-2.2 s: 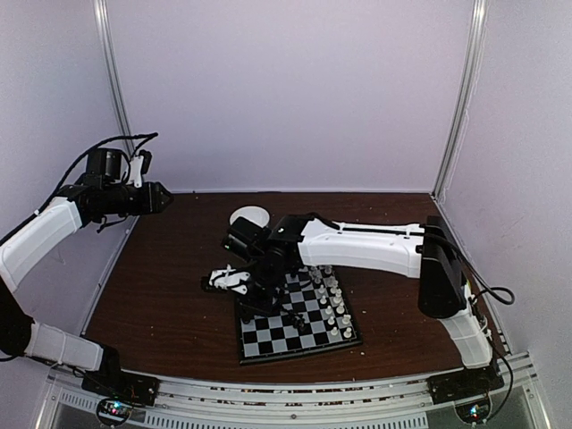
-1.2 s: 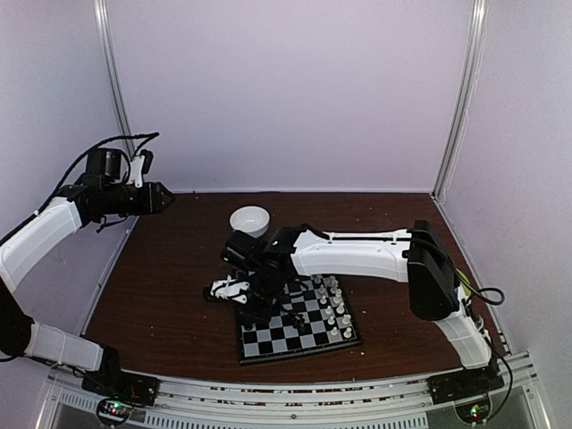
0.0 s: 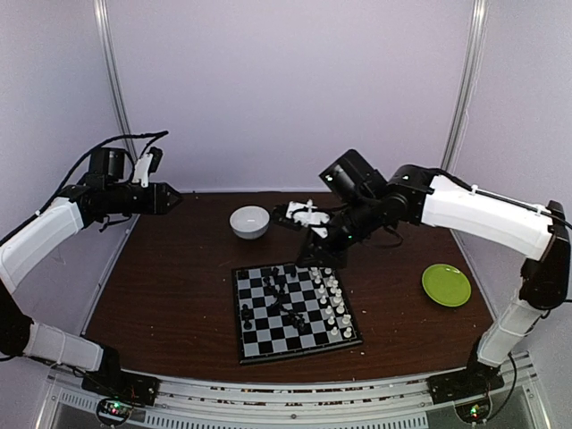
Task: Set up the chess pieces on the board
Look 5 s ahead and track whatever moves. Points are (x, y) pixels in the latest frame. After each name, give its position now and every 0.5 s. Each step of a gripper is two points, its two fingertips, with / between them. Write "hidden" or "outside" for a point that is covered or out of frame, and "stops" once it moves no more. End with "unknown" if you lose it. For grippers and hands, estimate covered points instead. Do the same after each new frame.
black chess piece: (274, 273) (274, 273) (274, 273) (274, 273) (274, 273) (274, 273) (274, 273) (263, 268) (268, 265) (291, 266) (290, 267)
black chess piece: (268, 283) (268, 283) (268, 283) (268, 283) (268, 283) (268, 283) (268, 283) (264, 287) (260, 292) (259, 297) (259, 298)
left gripper: (183, 199)/(182, 196) (242, 238)/(247, 234) (267, 260)/(276, 256) (271, 267)/(281, 265) (271, 273)/(282, 270) (270, 276)/(281, 274) (270, 277)/(278, 275) (259, 270)/(265, 268) (265, 267)/(269, 263) (287, 271)/(289, 266) (286, 271)/(288, 266)
right gripper: (299, 265)/(298, 260) (360, 248)/(360, 244) (370, 238)/(370, 235) (369, 240)/(369, 236) (368, 242)/(368, 238) (367, 243)/(367, 240) (367, 244)/(367, 241) (358, 242)/(358, 239) (329, 249)/(328, 244) (297, 262)/(294, 255) (295, 263)/(292, 257)

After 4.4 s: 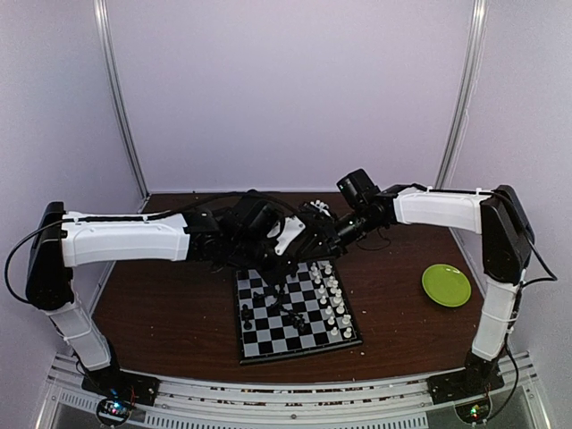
black chess piece: (291, 266) (290, 267) (290, 267) (295, 257) (272, 300) (262, 324) (257, 325) (254, 326) (255, 330) (256, 333) (260, 338)
left gripper: (287, 271)/(290, 265) (286, 271)/(289, 266) (283, 269)/(285, 264) (240, 219)/(241, 214) (234, 234)/(235, 229) (227, 237)/(227, 232) (226, 237)/(226, 232) (226, 238)/(226, 233) (223, 243)/(223, 238) (218, 250)/(218, 244) (214, 252)/(214, 247)
right gripper: (298, 262)/(294, 255) (295, 263)/(292, 257) (293, 263)/(291, 259) (296, 257)/(295, 253) (274, 301)/(272, 297) (265, 325)/(263, 320) (260, 326)/(258, 321) (257, 327)/(255, 323) (256, 330)/(254, 325) (256, 332)/(254, 328) (260, 338)/(258, 333)

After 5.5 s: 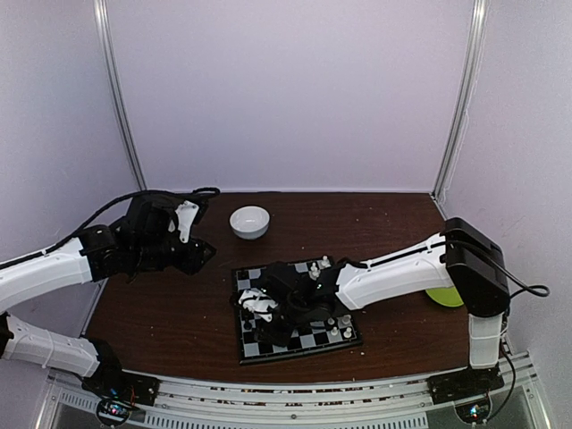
black chess piece: (258, 337) (261, 335) (268, 335) (284, 283) (284, 278) (285, 275) (288, 270) (270, 278) (250, 309) (249, 328) (248, 334)
left gripper: (214, 253)/(214, 248) (216, 254)/(216, 250) (219, 257)/(219, 253) (247, 279)/(244, 267) (275, 284)/(273, 264) (285, 280)/(284, 266) (287, 273)/(287, 266) (267, 280)/(270, 275) (247, 310)/(253, 307) (245, 329)/(252, 326) (244, 336)/(251, 334)
right gripper: (258, 338)/(256, 333) (262, 336)/(261, 332) (270, 337)/(268, 332) (287, 285)/(285, 280) (289, 279)/(288, 274) (291, 277)/(289, 273) (298, 276)/(296, 267) (334, 247)/(333, 237) (344, 246)/(344, 234) stops

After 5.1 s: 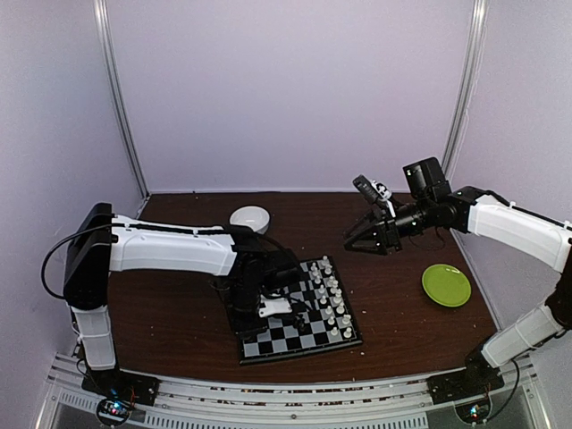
left gripper: (244, 337)/(251, 335) (244, 338)/(251, 336) (244, 338)/(252, 336) (242, 339)/(255, 335) (247, 319)/(263, 314) (266, 267)/(282, 259) (257, 282)/(272, 274) (251, 295)/(266, 287) (253, 302)/(265, 293) stops
right gripper: (345, 248)/(344, 236) (345, 249)/(344, 237) (345, 249)/(344, 237) (345, 250)/(344, 237) (347, 247)/(347, 234) (349, 239)/(351, 227) (354, 238)/(358, 225) stops

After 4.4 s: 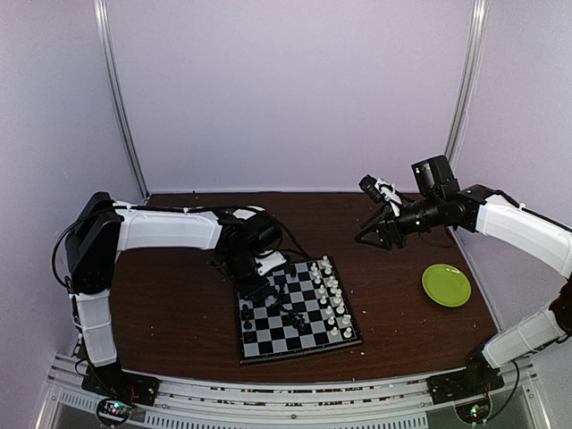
black chess piece: (258, 298) (258, 298) (265, 277) (281, 247) (293, 236) (292, 237) (291, 237) (287, 240) (269, 259) (245, 284) (244, 287)
left gripper: (256, 302)/(262, 295) (256, 301)/(261, 296) (262, 281)/(265, 275) (278, 252)/(279, 247) (291, 244)/(290, 239) (290, 245)/(290, 240) (290, 247)/(289, 240) (280, 254)/(279, 246) (237, 239)/(237, 233) (182, 215)/(183, 211) (184, 215)/(185, 210)
right gripper: (355, 240)/(359, 227) (354, 240)/(359, 228) (351, 219)/(356, 207) (328, 213)/(332, 204) (295, 231)/(295, 225) (292, 232)/(292, 227) (289, 237)/(289, 233) (288, 239)/(287, 235) (270, 258)/(269, 254) (246, 284)/(245, 280) (245, 286)/(244, 282)

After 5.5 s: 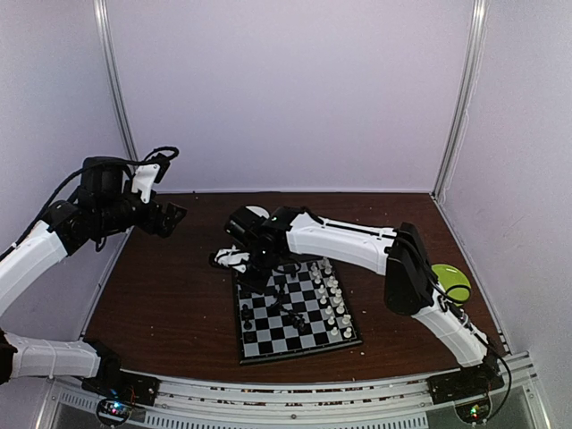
black chess piece: (282, 282) (282, 282) (282, 282) (282, 282) (282, 282) (282, 282) (282, 282) (282, 282) (282, 282) (282, 282) (266, 273)
left gripper: (185, 214)/(186, 210) (187, 215)/(187, 211) (188, 216)/(189, 212) (199, 217)/(200, 212) (218, 227)/(220, 221) (265, 272)/(275, 265) (275, 279)/(285, 273) (277, 285)/(286, 280) (277, 286)/(285, 282) (278, 285)/(284, 282) (263, 274)/(268, 271)
right gripper: (245, 288)/(244, 283) (245, 290)/(244, 286) (246, 293)/(243, 285) (283, 263)/(281, 256) (322, 239)/(322, 234) (363, 250)/(363, 244) (361, 251)/(361, 245) (359, 252)/(360, 247) stops

